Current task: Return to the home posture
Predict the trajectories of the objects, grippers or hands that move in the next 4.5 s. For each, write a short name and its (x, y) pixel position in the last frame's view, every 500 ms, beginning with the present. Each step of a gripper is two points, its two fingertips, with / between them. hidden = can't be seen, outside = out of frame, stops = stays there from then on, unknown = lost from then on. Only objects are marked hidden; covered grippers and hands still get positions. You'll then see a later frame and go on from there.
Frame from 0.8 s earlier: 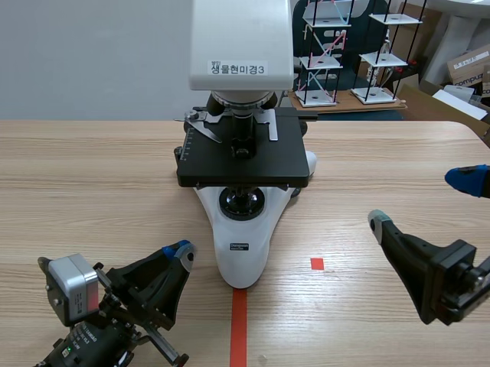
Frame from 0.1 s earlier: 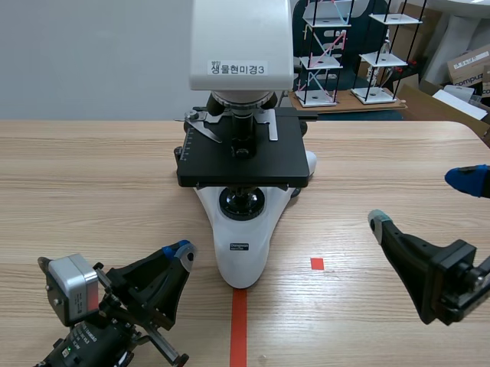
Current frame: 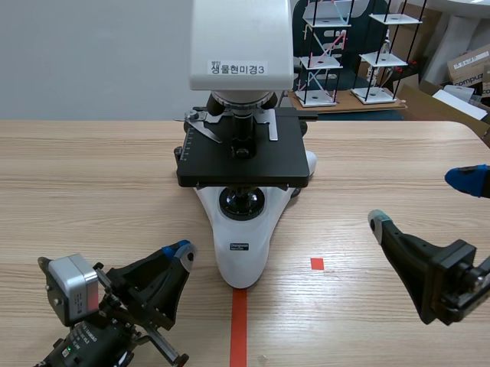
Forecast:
left gripper: (187, 244)/(191, 248) (119, 230)/(124, 235) (57, 230)/(82, 279) (16, 216)/(64, 287) (2, 203)/(58, 270) stops

